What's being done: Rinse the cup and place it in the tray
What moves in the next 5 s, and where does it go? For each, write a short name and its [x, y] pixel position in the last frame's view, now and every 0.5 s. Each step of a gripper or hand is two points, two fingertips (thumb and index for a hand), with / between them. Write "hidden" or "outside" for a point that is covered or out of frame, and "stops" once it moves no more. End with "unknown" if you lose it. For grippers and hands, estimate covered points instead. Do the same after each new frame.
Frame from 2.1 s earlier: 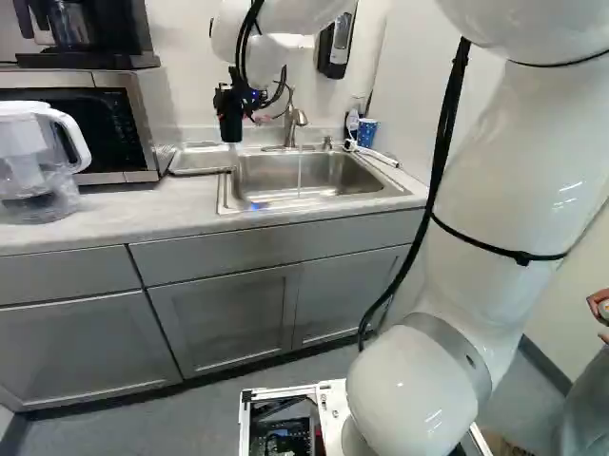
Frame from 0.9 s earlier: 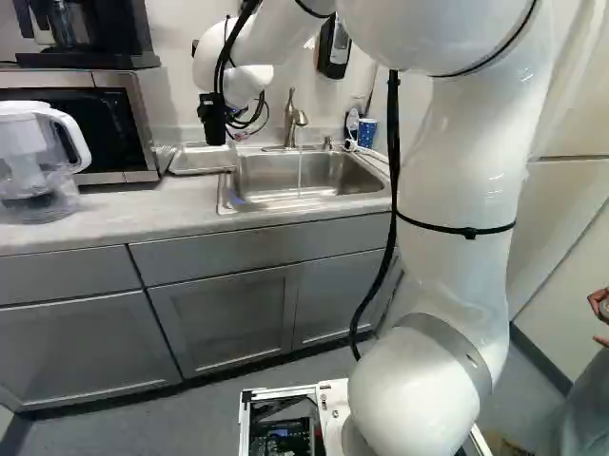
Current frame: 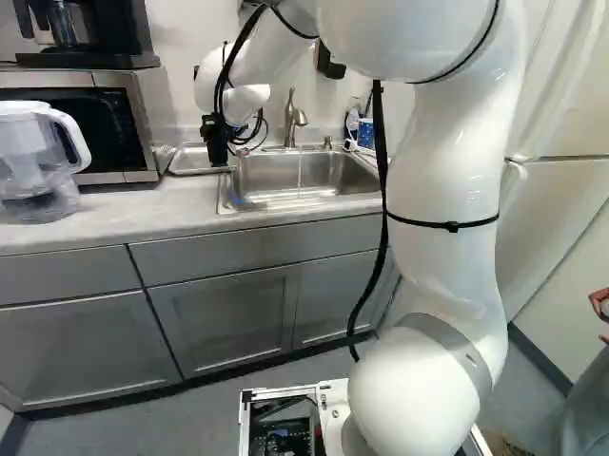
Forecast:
black robot gripper with orange fingertips: [205, 138]/[228, 138] [194, 139]/[245, 135] [194, 130]/[245, 126] [195, 121]/[245, 117] [198, 112]/[249, 108] [213, 101]/[264, 97] [228, 92]/[280, 88] [240, 88]/[292, 84] [249, 85]/[300, 80] [254, 82]/[303, 78] [256, 83]/[304, 79]
human hand: [599, 336]/[599, 316] [599, 330]/[599, 315] [602, 287]/[599, 274] [605, 244]/[599, 233] [607, 210]/[600, 199] [607, 208]/[601, 198] outside outside [607, 213]/[604, 203] outside outside

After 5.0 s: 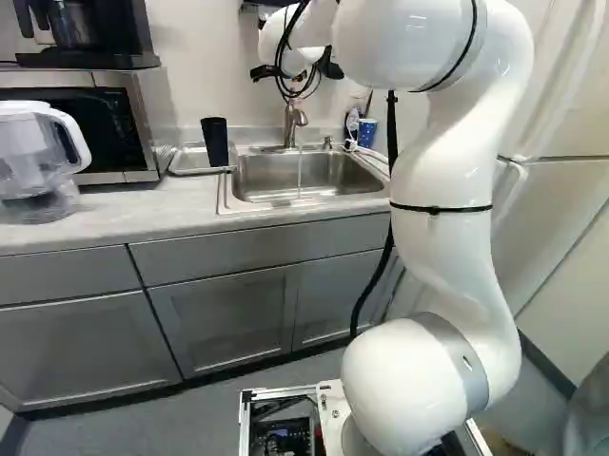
black robot gripper with orange fingertips: [256, 83]/[304, 79] [258, 84]/[304, 80] [258, 84]/[304, 80] [258, 85]/[304, 81] [258, 86]/[304, 82] [258, 87]/[304, 83] [258, 89]/[304, 85] [258, 92]/[305, 88] [257, 93]/[305, 88] [248, 88]/[298, 84] [247, 100]/[296, 96]

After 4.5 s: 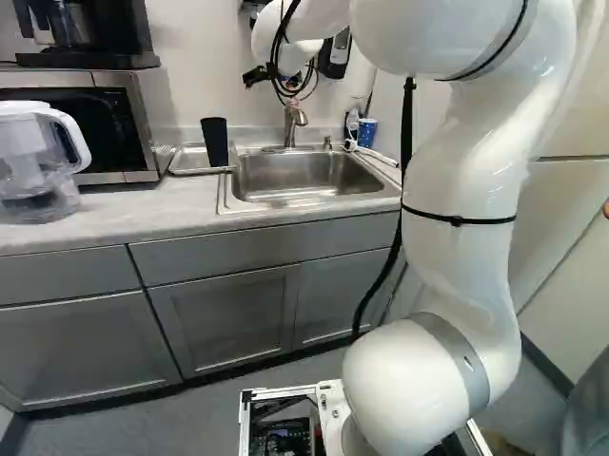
dark plastic cup: [216, 142] [216, 142] [216, 142] [216, 142] [216, 142] [216, 142] [216, 142] [218, 142] [227, 139] [242, 134] [245, 130]
metal faucet handle: [290, 96] [290, 96] [290, 96] [290, 96] [290, 96] [290, 96] [290, 96] [292, 96] [299, 96] [310, 96] [310, 96]
black robot gripper with orange fingertips: [248, 88]/[298, 84] [247, 100]/[296, 96] [245, 111]/[294, 109] [260, 124]/[308, 123] [275, 135]/[319, 136] [282, 141]/[325, 142] stops

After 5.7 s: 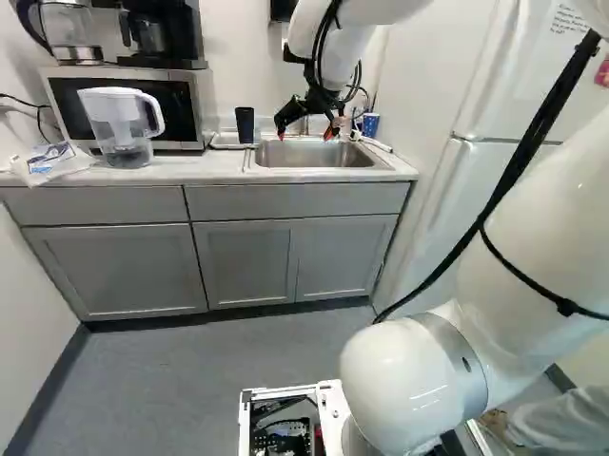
black robot gripper with orange fingertips: [282, 141]/[325, 141] [282, 141]/[325, 141] [283, 142]/[325, 141] [283, 142]/[325, 141] [284, 147]/[328, 146] [286, 154]/[331, 152] [289, 162]/[336, 160] [294, 174]/[345, 171] [301, 189]/[354, 186] [305, 200]/[362, 198] [309, 208]/[369, 207]

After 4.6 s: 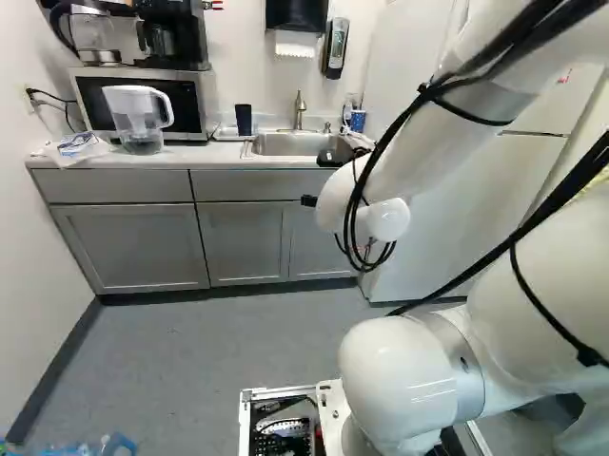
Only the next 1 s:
black robot gripper with orange fingertips: [306, 202]/[364, 200] [310, 209]/[370, 209] [311, 210]/[373, 211]

